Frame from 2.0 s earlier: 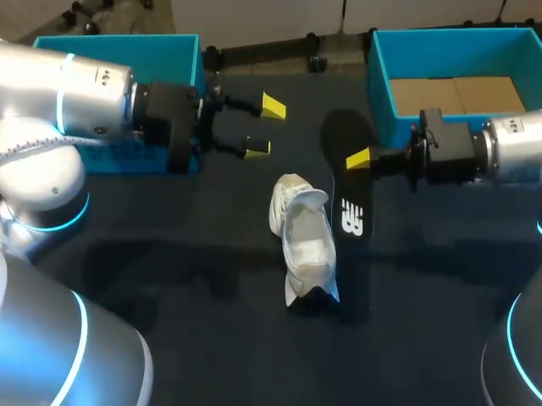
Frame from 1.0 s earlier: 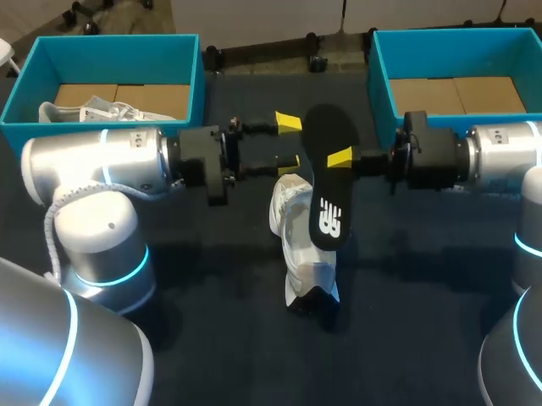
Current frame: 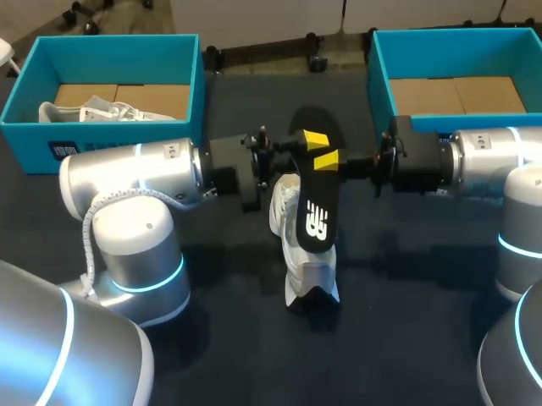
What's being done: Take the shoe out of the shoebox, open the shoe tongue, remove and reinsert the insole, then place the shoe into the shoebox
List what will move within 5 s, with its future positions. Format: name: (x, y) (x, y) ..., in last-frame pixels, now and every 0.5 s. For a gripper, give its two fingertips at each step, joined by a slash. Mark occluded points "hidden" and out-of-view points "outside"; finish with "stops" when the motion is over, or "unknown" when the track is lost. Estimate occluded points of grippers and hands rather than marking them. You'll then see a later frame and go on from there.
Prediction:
black and blue insole: (317, 178) (315, 181) (313, 185) (312, 185) (310, 183) (309, 182) (302, 176) (289, 177) (287, 197) (290, 212) (295, 221)
robot's left gripper: (328, 142)/(327, 154) (328, 151)/(328, 154) (327, 157)/(326, 160) (321, 160)/(321, 164) (321, 161)/(321, 164) (321, 161)/(321, 165) (317, 170)/(317, 174) (304, 182)/(304, 185) (301, 200)/(301, 204) (305, 216)/(305, 219) (308, 225)/(308, 228)
robot's right gripper: (314, 167)/(314, 168) (315, 169)/(315, 170) (339, 166)/(343, 184) (364, 177)/(375, 183) (371, 182)/(382, 179) (371, 183)/(382, 180) (372, 207)/(385, 181) (369, 218)/(380, 185) (374, 223)/(384, 185) (369, 239)/(372, 195) (369, 246)/(366, 202)

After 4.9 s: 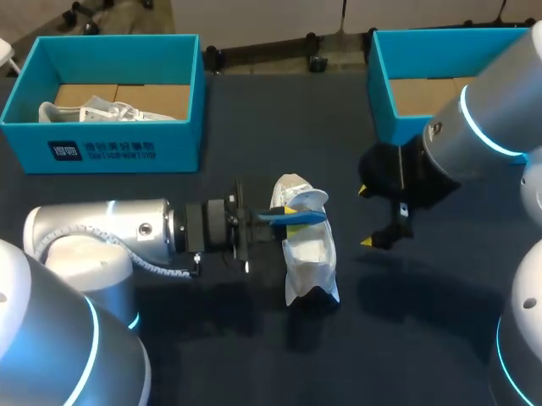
black and blue insole: (295, 218) (297, 230) (299, 237) (301, 242) (301, 241) (306, 244) (314, 249) stops
robot's left gripper: (307, 220)/(308, 223) (308, 230)/(308, 234) (307, 236)/(307, 239) (309, 238)/(310, 241) (311, 235)/(312, 239) (315, 237)/(315, 240) (320, 243)/(320, 246) stops
robot's right gripper: (367, 243)/(365, 198) (364, 243)/(363, 199) (363, 252)/(356, 207) (357, 253)/(349, 209) (353, 250)/(342, 208) (356, 255)/(346, 214) stops

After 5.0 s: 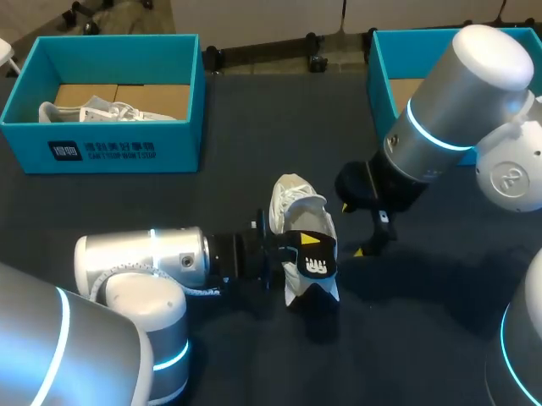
black and blue insole: (312, 252) (314, 256) (314, 251) (314, 248) (314, 249) (311, 244) (310, 239) (308, 235) (308, 234) stops
robot's left gripper: (318, 243)/(318, 246) (321, 230)/(322, 249) (324, 229)/(325, 248) (318, 233)/(318, 248) (310, 243)/(310, 252) (308, 246)/(308, 249) (306, 245)/(306, 247) (308, 235)/(308, 246) (314, 240)/(314, 248) (309, 244)/(308, 246) (314, 233)/(314, 252)

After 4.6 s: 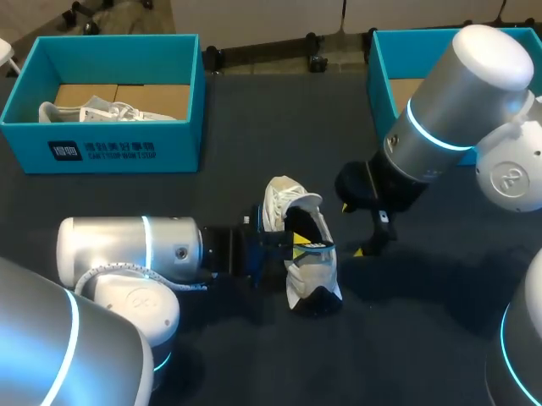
robot's left gripper: (308, 243)/(308, 246) (316, 234)/(315, 252) (314, 246)/(313, 249) (313, 239)/(313, 248) (317, 244)/(317, 249) (310, 246)/(310, 249) (316, 230)/(315, 256) (312, 214)/(308, 253) (311, 215)/(308, 251) (314, 208)/(308, 255) (306, 206)/(300, 249)

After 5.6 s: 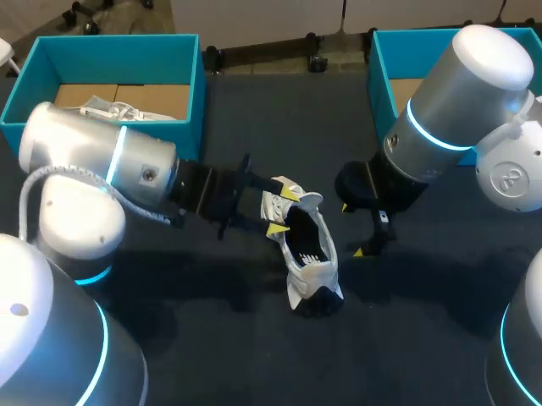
robot's left gripper: (296, 202)/(288, 226) (291, 188)/(281, 204) (282, 187)/(282, 188) (283, 185)/(282, 186) (284, 184)/(283, 185) (284, 185)/(283, 185) (284, 185)/(283, 185) (281, 188)/(281, 188) (276, 171)/(275, 171) (294, 179)/(293, 179) (300, 204)/(299, 204)
robot's right gripper: (359, 254)/(349, 214) (359, 254)/(349, 214) (359, 254)/(349, 214) (373, 244)/(364, 204) (414, 227)/(398, 188) (419, 217)/(403, 179) (419, 217)/(403, 179) (450, 202)/(433, 165) (465, 191)/(449, 155) stops

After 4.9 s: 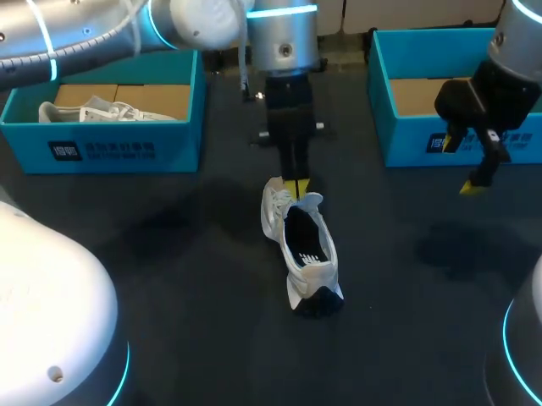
robot's left gripper: (298, 198)/(297, 198) (308, 225)/(307, 225) (311, 246)/(310, 247) (307, 258)/(307, 259) (314, 258)/(313, 258) (316, 273)/(315, 273) (318, 266)/(317, 266) (318, 276)/(317, 276) (321, 267)/(320, 267) (323, 279)/(322, 280) (317, 265)/(316, 265)

